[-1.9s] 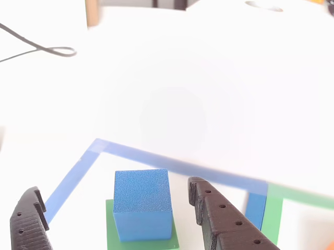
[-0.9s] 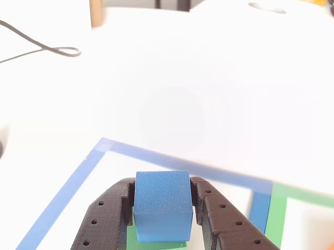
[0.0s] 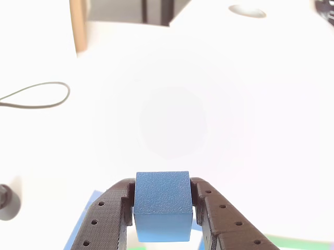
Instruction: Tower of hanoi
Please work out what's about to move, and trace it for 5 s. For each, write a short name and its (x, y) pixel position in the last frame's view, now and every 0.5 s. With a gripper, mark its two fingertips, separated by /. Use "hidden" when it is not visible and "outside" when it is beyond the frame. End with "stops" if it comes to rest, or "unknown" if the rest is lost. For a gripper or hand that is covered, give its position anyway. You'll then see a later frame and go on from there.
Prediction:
small blue cube: (163, 206) (163, 206) (163, 206) (163, 206) (163, 206) (163, 206) (163, 206) (163, 206) (163, 206) (163, 229) (187, 218)
green cube: (129, 249) (87, 210) (51, 198) hidden hidden hidden hidden hidden hidden hidden hidden
black robot gripper: (131, 179)/(195, 178) (131, 179)/(195, 178) (131, 179)/(195, 178) (131, 179)/(195, 178) (131, 179)/(195, 178) (131, 179)/(195, 178) (131, 179)/(195, 178) (131, 179)/(195, 178) (131, 179)/(195, 178) (88, 181)/(194, 178) (95, 182)/(194, 178)

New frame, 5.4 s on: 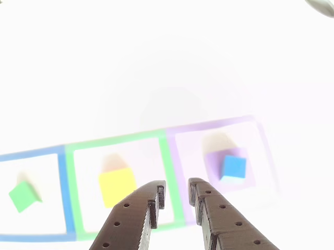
small blue cube: (233, 169) (285, 148) (305, 152) hidden hidden hidden hidden hidden hidden hidden hidden
green cube: (25, 197) (105, 131) (123, 117) (126, 160) (103, 201) (109, 205) (121, 204) (132, 204) (143, 203) (154, 202) (154, 202)
black robot gripper: (162, 181)/(194, 178) (162, 181)/(194, 178) (61, 184)/(194, 178) (5, 196)/(194, 178) (1, 198)/(194, 178) (0, 198)/(194, 178) (6, 196)/(194, 178) (13, 194)/(194, 178) (19, 192)/(194, 178) (80, 180)/(194, 178) (110, 179)/(196, 178)

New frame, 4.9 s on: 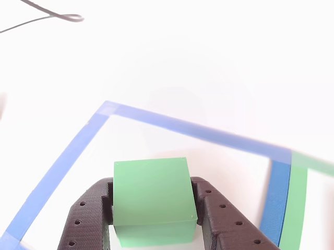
small blue cube: hidden hidden (325, 234) (301, 195) (295, 178) (313, 193) (331, 208) hidden hidden hidden hidden

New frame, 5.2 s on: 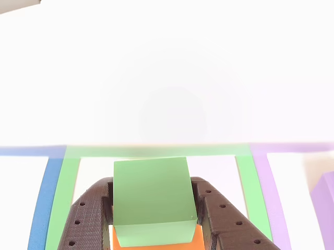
small blue cube: hidden hidden (332, 247) (300, 226) (266, 168) (235, 123) (186, 99) (134, 117) (132, 172) (128, 187) (121, 191)
green cube: (154, 202) (151, 198) (151, 238) (148, 233) (146, 171) (132, 129) (85, 126) (34, 167) (6, 225) hidden hidden
black robot gripper: (110, 179)/(196, 178) (63, 183)/(194, 178) (62, 183)/(194, 178) (142, 181)/(194, 178) (162, 181)/(194, 178) (162, 181)/(194, 179) (162, 181)/(194, 179) (79, 183)/(194, 179) (46, 185)/(194, 178) (47, 185)/(194, 178) (52, 184)/(194, 178)

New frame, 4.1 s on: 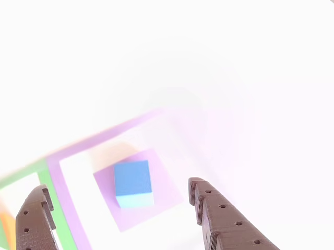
small blue cube: (134, 184) (126, 188) (119, 192) (120, 195) (156, 193) (163, 192) stops
green cube: (2, 237) hidden hidden hidden hidden hidden (42, 235) (111, 177) (142, 149) (171, 182) (174, 219)
black robot gripper: (43, 185)/(194, 178) (48, 184)/(194, 178) (53, 184)/(194, 178) (68, 182)/(194, 178) (121, 179)/(195, 178) (131, 179)/(195, 178) stops

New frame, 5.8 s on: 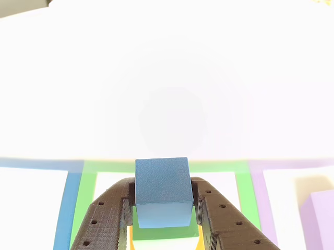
small blue cube: (163, 192) (162, 211) (160, 230) (159, 249) (123, 169) (77, 123) (13, 170) hidden hidden hidden hidden
green cube: (165, 215) hidden hidden hidden (127, 173) (81, 127) (18, 171) hidden hidden hidden hidden
black robot gripper: (131, 179)/(195, 178) (118, 179)/(195, 178) (105, 179)/(194, 178) (92, 180)/(194, 178) (162, 181)/(194, 178) (162, 181)/(194, 179) (74, 184)/(194, 179) (11, 206)/(194, 179) (0, 211)/(194, 179) stops

